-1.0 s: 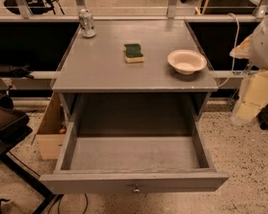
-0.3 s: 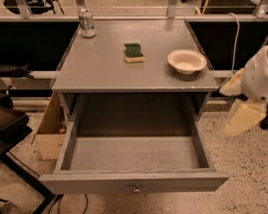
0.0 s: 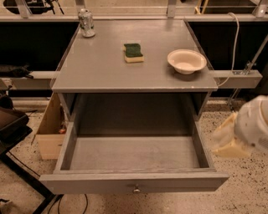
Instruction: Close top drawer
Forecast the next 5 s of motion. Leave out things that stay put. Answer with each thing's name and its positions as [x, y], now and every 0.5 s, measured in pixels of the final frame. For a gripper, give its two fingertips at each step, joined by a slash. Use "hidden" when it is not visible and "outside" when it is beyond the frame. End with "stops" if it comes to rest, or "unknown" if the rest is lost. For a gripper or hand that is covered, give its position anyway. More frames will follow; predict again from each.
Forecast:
gray wooden drawer with metal knob: [135, 144] [135, 144] [135, 144] [135, 144] [135, 144] [135, 139] [135, 132] [135, 125] [135, 121] [135, 119] [135, 116]
robot gripper with yellow fingers: [213, 135]/[212, 151] [195, 178]/[195, 186] [182, 201]/[183, 205] [174, 207]/[174, 211] [169, 203]/[169, 206] [165, 194]/[165, 197] [162, 184]/[162, 187] [160, 174]/[160, 177] [158, 166]/[158, 169] [156, 157]/[155, 160] [155, 150]/[155, 153]

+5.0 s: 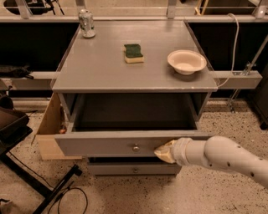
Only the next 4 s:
gray wooden drawer with metal knob: [135, 116] [135, 113] [135, 110] [135, 108] [135, 107] [135, 107] [135, 107] [135, 102] [134, 100]
robot gripper with yellow fingers: [155, 150]/[155, 153] [155, 145]/[154, 148] [152, 138]/[152, 141] [152, 133]/[152, 136] [152, 131]/[152, 133] [152, 131]/[152, 133] [154, 130]/[147, 141] [161, 120]/[146, 150] [159, 121]/[146, 144]

